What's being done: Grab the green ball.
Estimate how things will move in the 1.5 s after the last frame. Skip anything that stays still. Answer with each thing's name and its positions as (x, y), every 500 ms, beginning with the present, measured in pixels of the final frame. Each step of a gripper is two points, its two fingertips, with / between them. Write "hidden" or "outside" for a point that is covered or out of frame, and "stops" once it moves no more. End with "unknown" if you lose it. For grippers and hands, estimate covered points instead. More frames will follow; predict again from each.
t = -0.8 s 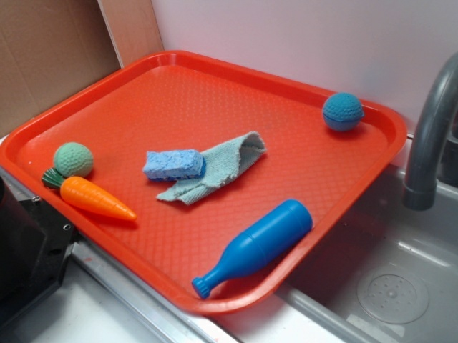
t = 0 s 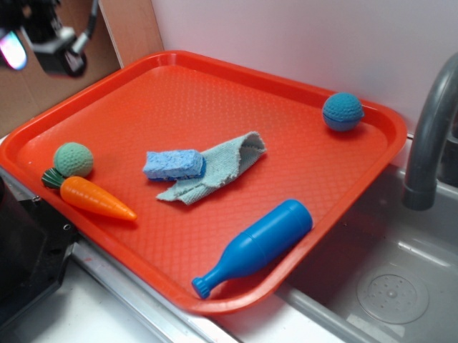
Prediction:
green crocheted ball: (73, 161) (74, 162) (80, 168) (71, 126)
orange toy carrot: (89, 196) (89, 196) (89, 198) (95, 182)
robot's right gripper: (15, 57)/(65, 63) (35, 125)/(82, 123) (75, 173)/(115, 176) (73, 108)/(92, 111)

